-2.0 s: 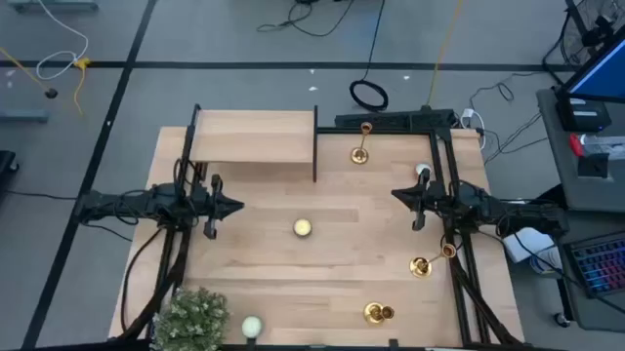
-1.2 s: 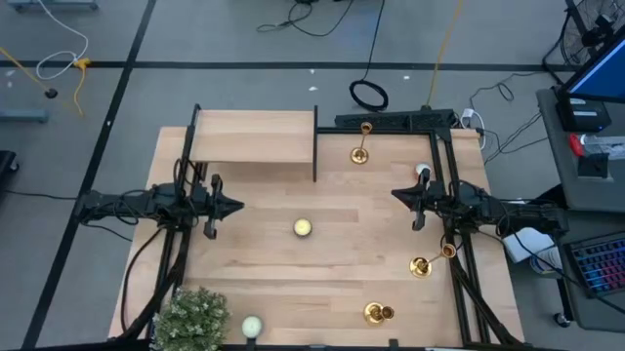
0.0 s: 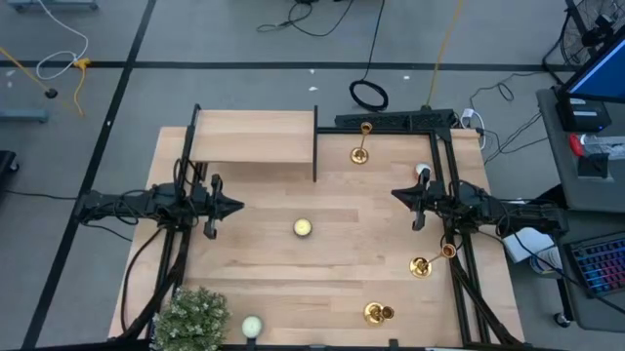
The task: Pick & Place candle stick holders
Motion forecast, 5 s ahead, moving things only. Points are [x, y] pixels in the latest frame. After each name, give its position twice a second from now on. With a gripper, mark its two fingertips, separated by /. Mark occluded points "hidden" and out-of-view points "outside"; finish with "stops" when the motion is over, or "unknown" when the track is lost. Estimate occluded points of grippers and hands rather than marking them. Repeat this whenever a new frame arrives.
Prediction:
robot's left gripper: [245, 205]/[245, 207] [245, 205]/[245, 207] [245, 205]/[245, 207] [245, 205]/[245, 207] [234, 181]/[233, 182] [205, 165]/[203, 165] [220, 181]/[218, 183] [244, 188]/[244, 189] [237, 184]/[237, 185] [237, 191]/[236, 192] [238, 194]/[238, 195]
robot's right gripper: [389, 196]/[390, 196] [389, 196]/[390, 196] [392, 191]/[392, 191] [405, 165]/[405, 165] [406, 164]/[406, 164] [406, 164]/[406, 164] [405, 165]/[405, 165] [393, 181]/[394, 180] [379, 179]/[386, 170] [367, 164]/[378, 155] [364, 156]/[375, 148]

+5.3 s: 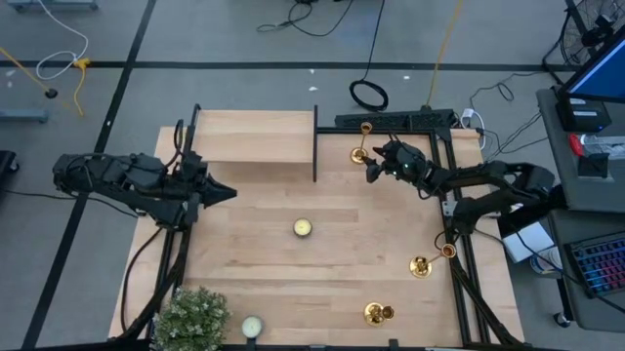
gold candlestick holder: [362, 144] [362, 144] [362, 144] [360, 147] [357, 151] [354, 154] [354, 163] [355, 175] [346, 190] [338, 200] [338, 198]
robot's left gripper: [239, 192]/[239, 193] [238, 196]/[238, 197] [238, 194]/[238, 196] [238, 194]/[238, 195] [238, 194]/[238, 195] [243, 201]/[244, 202] [249, 202]/[249, 203] [266, 182]/[266, 184] [302, 184]/[303, 193] [326, 192]/[326, 201] [334, 199]/[333, 207]
robot's right gripper: [360, 155]/[371, 148] [350, 151]/[361, 142] [356, 142]/[368, 134] [355, 142]/[363, 137] [356, 142]/[357, 141] [350, 150]/[350, 150] [357, 152]/[358, 151] [352, 174]/[352, 173] [340, 192]/[340, 192] [335, 202]/[335, 201] [335, 195]/[335, 194]

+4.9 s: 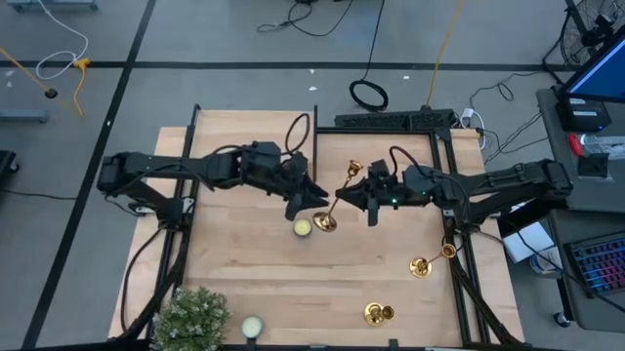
gold candlestick holder: [338, 198] [337, 198] [336, 198] [335, 198] [334, 197] [335, 196] [328, 186] [309, 163] [275, 139] [229, 120] [220, 107]
robot's left gripper: [331, 196]/[331, 204] [337, 202]/[337, 210] [337, 198]/[337, 206] [336, 199]/[336, 206] [337, 200]/[336, 204] [340, 206]/[340, 207] [339, 198]/[339, 198] [321, 177]/[321, 177] [280, 139]/[281, 140] [234, 124]/[235, 124] [233, 105]/[233, 105]
robot's right gripper: [335, 196]/[335, 195] [335, 195]/[335, 195] [332, 196]/[332, 196] [332, 196]/[332, 195] [331, 194]/[331, 193] [331, 194]/[332, 193] [331, 194]/[331, 191] [333, 190]/[333, 182] [333, 191]/[332, 183] [334, 195]/[332, 186] [353, 187]/[347, 177]

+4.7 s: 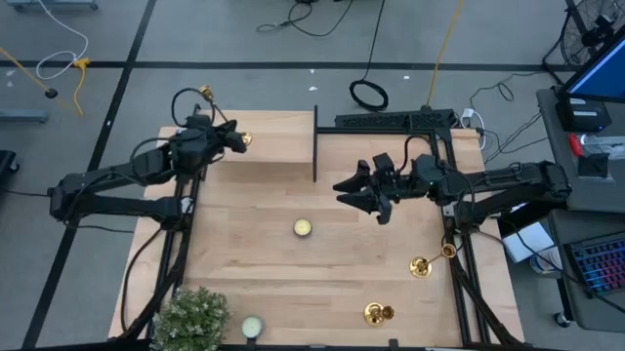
gold candlestick holder: [227, 117] [216, 100] [210, 91] [216, 98] [208, 95] [208, 99] stops
robot's left gripper: [236, 118]/[237, 118] [225, 100]/[226, 100] [216, 93]/[217, 93] [218, 95]/[219, 95] [208, 95]/[209, 95] [205, 95]/[205, 95] [219, 91]/[220, 90] [208, 104]/[209, 104] stops
robot's right gripper: [338, 198]/[334, 188] [360, 181]/[354, 171] [360, 183]/[354, 174] [359, 180]/[353, 172] [358, 180]/[353, 172] [356, 182]/[351, 174] [357, 185]/[351, 178] [361, 187]/[354, 180] stops

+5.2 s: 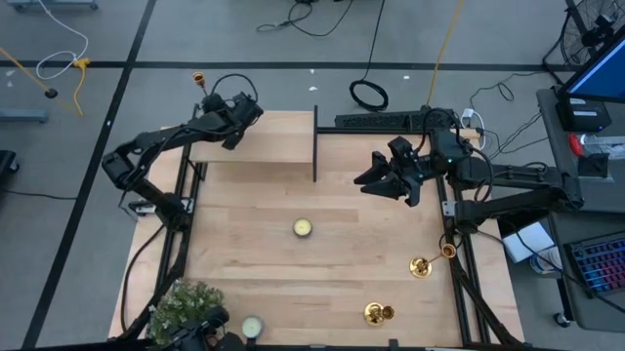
robot's left gripper: [209, 101]/[210, 101] [209, 101]/[210, 101] [210, 103]/[214, 101] [214, 104]/[217, 102] [207, 99]/[211, 98] [212, 103]/[216, 102] [217, 106]/[221, 105] [211, 109]/[217, 107] [211, 110]/[222, 107] [222, 118]/[233, 116] [219, 124]/[220, 124]

